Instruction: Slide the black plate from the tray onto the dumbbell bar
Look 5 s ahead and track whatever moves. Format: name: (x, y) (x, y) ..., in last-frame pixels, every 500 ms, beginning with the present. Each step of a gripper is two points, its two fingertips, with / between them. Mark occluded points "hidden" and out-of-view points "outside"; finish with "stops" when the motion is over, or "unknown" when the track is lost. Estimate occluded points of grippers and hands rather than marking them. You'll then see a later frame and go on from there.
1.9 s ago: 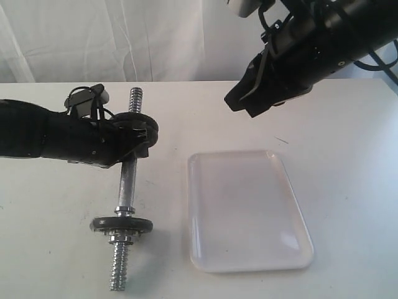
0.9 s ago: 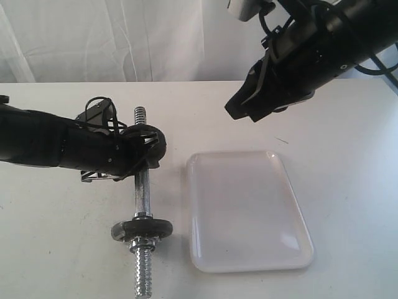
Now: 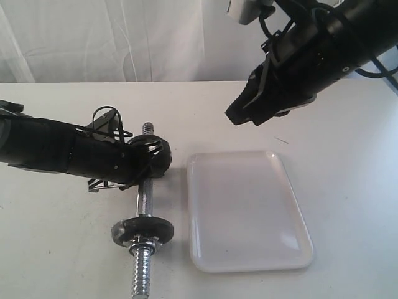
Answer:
chrome dumbbell bar with plates: (145, 202) (150, 202) (151, 202) (153, 202) (155, 202) (167, 202) (164, 202) (153, 202) (137, 202) (135, 202) (132, 202)
black weight plate: (147, 150) (155, 151) (157, 148) (157, 148) (158, 148) (169, 148) (167, 148) (158, 148) (146, 148) (144, 148) (142, 148)
robot's left gripper: (149, 178)/(164, 168) (156, 182)/(170, 173) (159, 182)/(172, 173) (159, 182)/(173, 173) (160, 183)/(174, 173) (166, 185)/(183, 170) (165, 187)/(184, 172) (150, 194)/(169, 180) (145, 199)/(165, 185) (146, 200)/(166, 186) (143, 203)/(163, 190)
robot's right gripper: (231, 117)/(231, 117) (231, 120)/(231, 120) (231, 120)/(231, 120) (232, 123)/(232, 123) (232, 124)/(232, 124) (232, 124)/(232, 124) (232, 126)/(232, 126) (232, 126)/(232, 126) (232, 127)/(232, 126) stops

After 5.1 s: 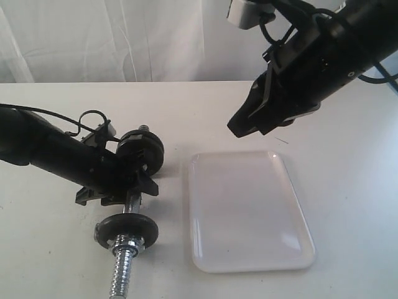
chrome dumbbell bar with plates: (132, 202) (132, 202) (131, 202) (131, 202) (127, 202) (123, 201) (120, 201) stops
black weight plate: (141, 148) (141, 148) (141, 148) (141, 148) (137, 148) (134, 149) (131, 149) stops
robot's left gripper: (140, 204)/(160, 190) (135, 207)/(155, 194) (131, 211)/(158, 193) (131, 211)/(158, 193) (132, 200)/(159, 182) (117, 211)/(147, 195) (119, 205)/(148, 189) (86, 197)/(116, 181) (65, 165)/(72, 162) (38, 167)/(41, 167) outside
robot's right gripper: (233, 130)/(233, 130) (233, 130)/(233, 130) (233, 130)/(233, 130) (233, 131)/(233, 131) (233, 132)/(233, 132) (233, 133)/(233, 133) (233, 133)/(233, 133) (233, 133)/(233, 133) (234, 133)/(234, 133) (255, 136)/(255, 136) (306, 167)/(306, 167)

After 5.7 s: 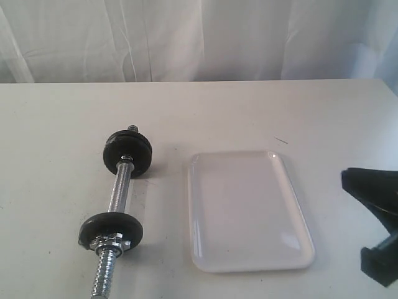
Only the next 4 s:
robot's right gripper: (339, 183)/(339, 183) outside stops

